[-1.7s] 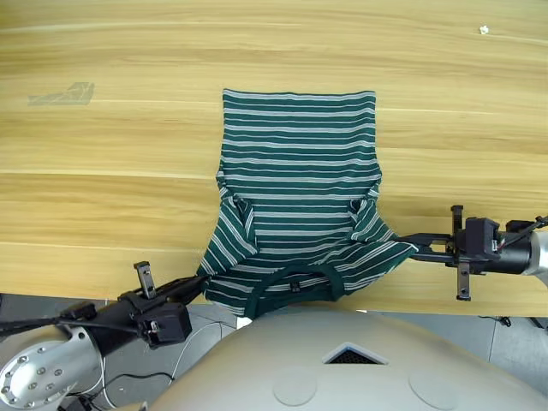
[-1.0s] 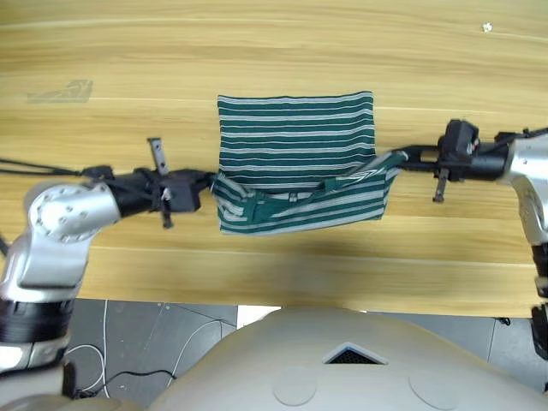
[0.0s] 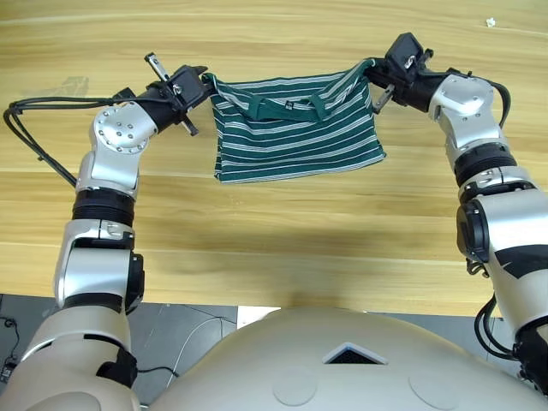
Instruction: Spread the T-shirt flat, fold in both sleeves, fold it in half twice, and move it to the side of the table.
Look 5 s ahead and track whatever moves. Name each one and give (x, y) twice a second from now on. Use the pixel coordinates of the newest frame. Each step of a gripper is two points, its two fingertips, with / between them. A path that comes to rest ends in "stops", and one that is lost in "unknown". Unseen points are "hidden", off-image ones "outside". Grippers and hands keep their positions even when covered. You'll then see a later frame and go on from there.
green striped T-shirt: (296, 126) (297, 124) (299, 123) (299, 143) (300, 169) (300, 194) (298, 200) (295, 201) stops
left gripper: (207, 68)/(214, 84) (166, 37)/(198, 60) (125, 6)/(181, 36) (142, 19)/(198, 52) (172, 43)/(223, 77) (202, 67)/(248, 102) (199, 89)/(243, 128) (198, 123)/(235, 164) (232, 212)/(240, 245) (246, 252)/(243, 277) (247, 260)/(245, 276)
right gripper: (366, 61)/(363, 69) (365, 75)/(363, 83) (364, 90)/(362, 97) (345, 140)/(344, 147) (321, 200)/(321, 207) (298, 259)/(297, 266) (320, 211)/(315, 220) (348, 164)/(340, 177) (352, 229)/(353, 243) (352, 254)/(355, 267) (348, 252)/(351, 261)

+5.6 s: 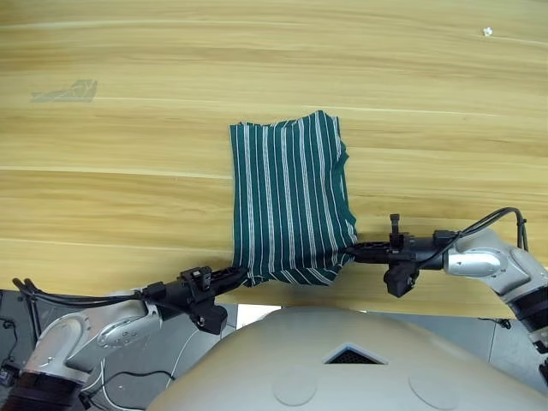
green striped T-shirt: (291, 201) (296, 217) (298, 209) (297, 184) (293, 162) (283, 160) (273, 157) (265, 156) (268, 155) (297, 153) (389, 158)
left gripper: (248, 270)/(247, 276) (248, 287)/(247, 293) (245, 256)/(244, 262) (242, 193)/(240, 199) (231, 137)/(232, 144) (188, 116)/(206, 128) (144, 96)/(181, 111) (105, 77)/(158, 92) (92, 66)/(150, 70) (105, 66)/(162, 69) (127, 54)/(186, 60)
right gripper: (344, 250)/(346, 255) (365, 243)/(366, 250) (365, 210)/(365, 218) (351, 159)/(351, 167) (337, 113)/(336, 123) (328, 103)/(323, 116) (318, 92)/(311, 108) (296, 89)/(288, 107) (245, 114)/(242, 129) (282, 120)/(283, 128) (354, 74)/(366, 79)

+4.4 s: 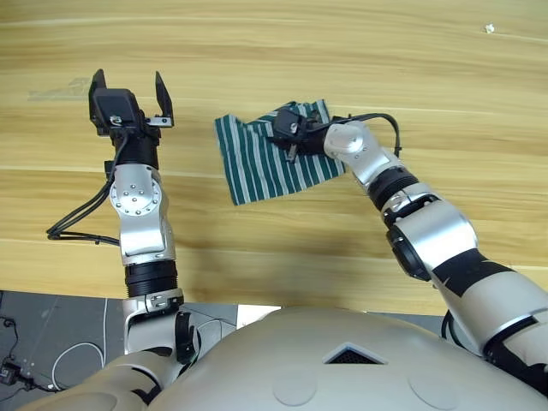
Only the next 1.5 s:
green striped T-shirt: (278, 152) (371, 157) (463, 162) (537, 166)
left gripper: (101, 69)/(158, 71) (123, 57)/(181, 62) (145, 45)/(205, 52) (163, 35)/(223, 45)
right gripper: (268, 129)/(266, 138) (340, 83)/(350, 89) (412, 37)/(433, 39) (469, 0)/(500, 0)

